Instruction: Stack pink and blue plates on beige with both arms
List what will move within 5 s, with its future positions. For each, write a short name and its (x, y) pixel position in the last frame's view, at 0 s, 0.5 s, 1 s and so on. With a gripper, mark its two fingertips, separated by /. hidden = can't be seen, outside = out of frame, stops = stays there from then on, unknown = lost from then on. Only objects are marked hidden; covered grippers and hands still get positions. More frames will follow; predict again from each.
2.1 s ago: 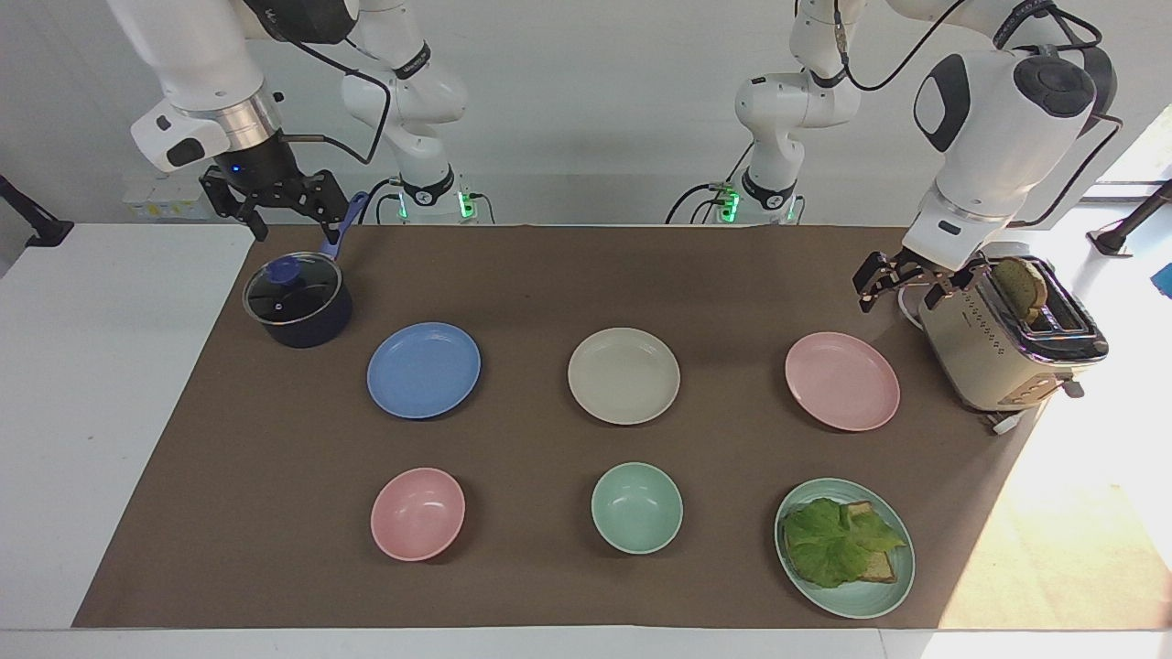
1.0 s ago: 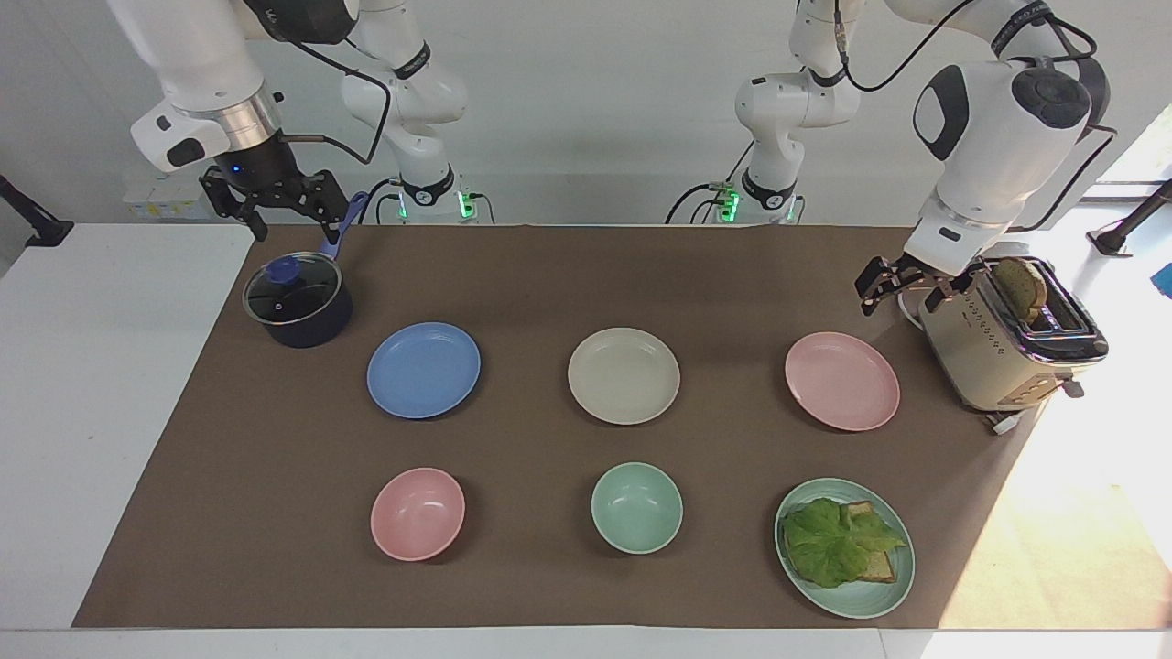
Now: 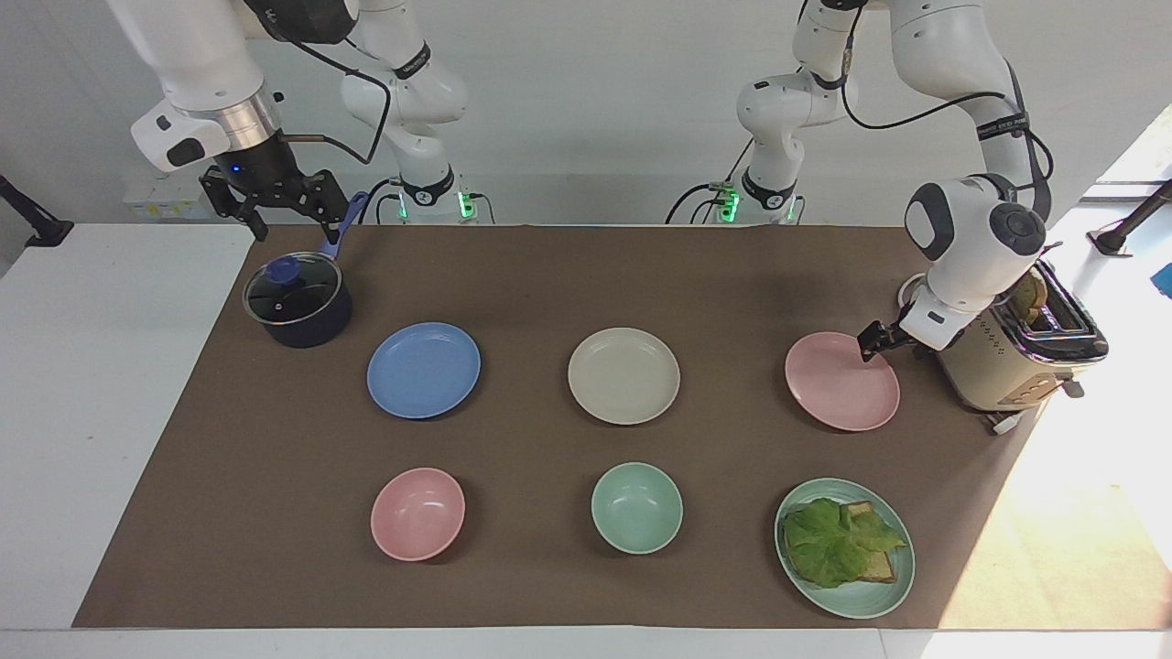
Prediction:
pink plate: (842, 381) (842, 381) (837, 383) (835, 383) (826, 364) (804, 356) (694, 361) (626, 370) stops
robot's left gripper: (859, 363)/(906, 361) (856, 364)/(901, 361) (867, 365)/(884, 364) (871, 365)/(876, 364) (875, 354)/(878, 353) (870, 339)/(872, 339) (729, 336)/(732, 335) (677, 350)/(679, 350) (673, 353)/(691, 347) (717, 348)/(765, 337) (863, 296)/(920, 287)
robot's right gripper: (265, 235)/(332, 239) (265, 235)/(332, 239) (265, 235)/(332, 239) (265, 235)/(332, 239) (265, 235)/(332, 239) (263, 235)/(330, 239) (258, 237)/(326, 240) (258, 237)/(326, 241) (253, 248)/(320, 251) (264, 271)/(329, 275) (307, 332)/(364, 335)

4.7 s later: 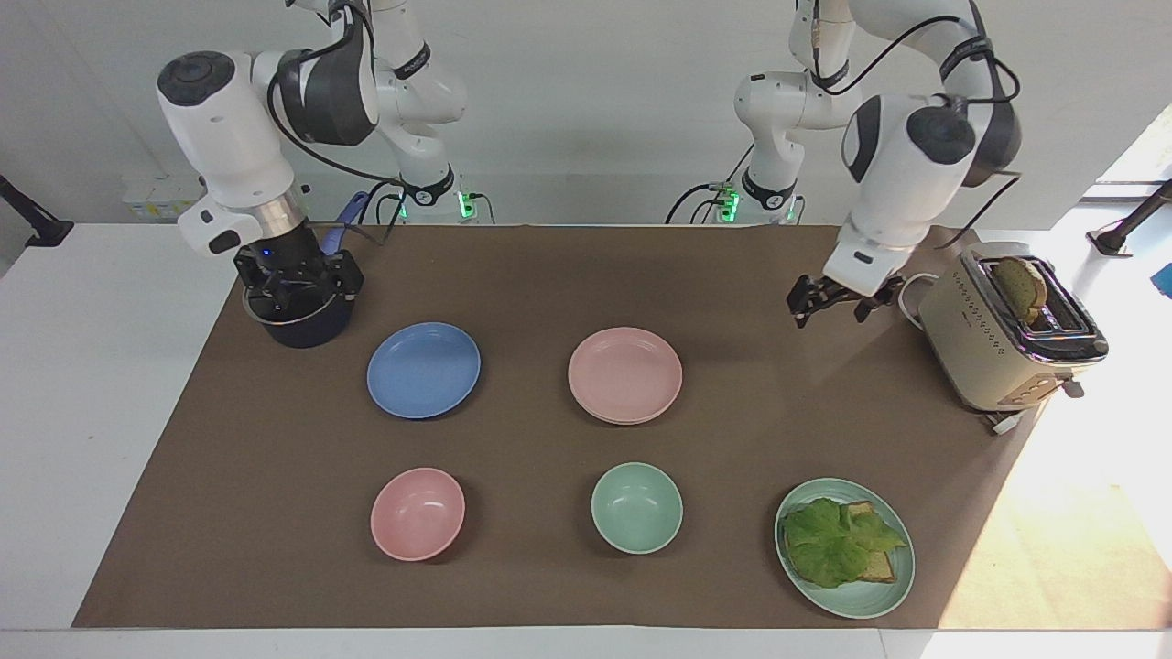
blue plate: (423, 370) (423, 370) (423, 370) (425, 373) (427, 368) (474, 348) (546, 337) (597, 341) (614, 354) (622, 362) (624, 370)
robot's left gripper: (792, 327)/(846, 321) (895, 285)/(954, 278) stops
robot's right gripper: (283, 301)/(344, 304) (326, 346)/(378, 348) (346, 366)/(385, 368) (372, 379)/(383, 380) (373, 366)/(378, 366) (412, 341)/(415, 341) (518, 331)/(521, 331) (553, 341)/(556, 341) (555, 354)/(558, 354) (569, 353)/(572, 353) (557, 353)/(596, 348)

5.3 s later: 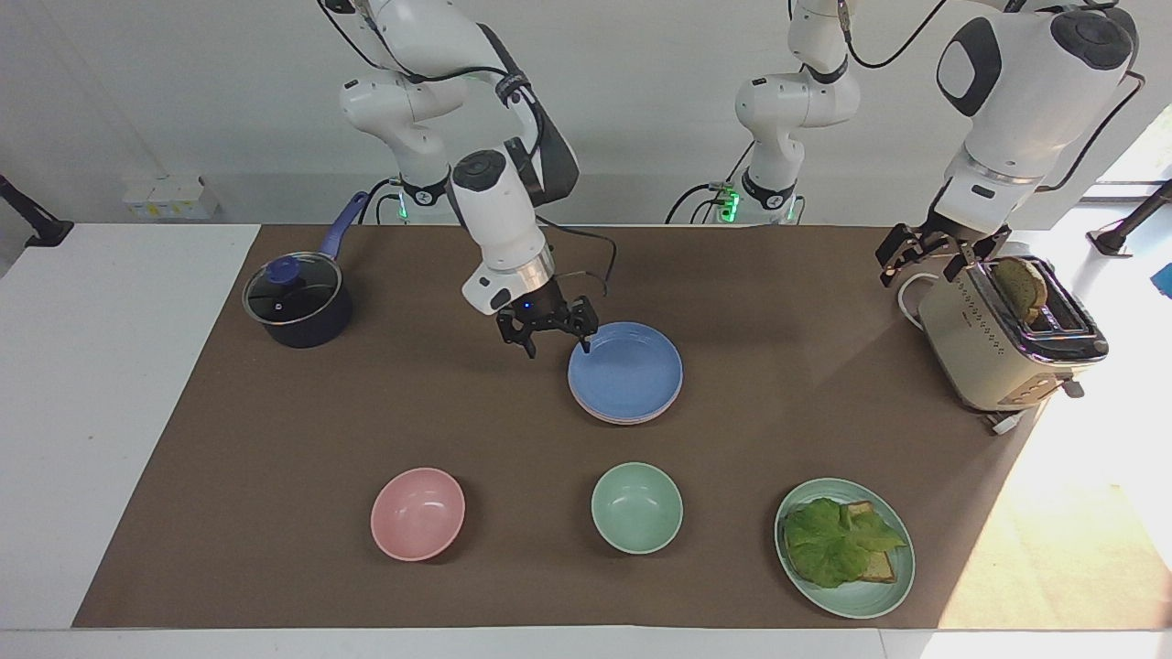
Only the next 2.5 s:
robot's right gripper: (534, 355)/(584, 350) (404, 323)/(458, 327) (267, 259)/(328, 266) (246, 222)/(314, 231) (249, 230)/(316, 239) (261, 225)/(327, 234)

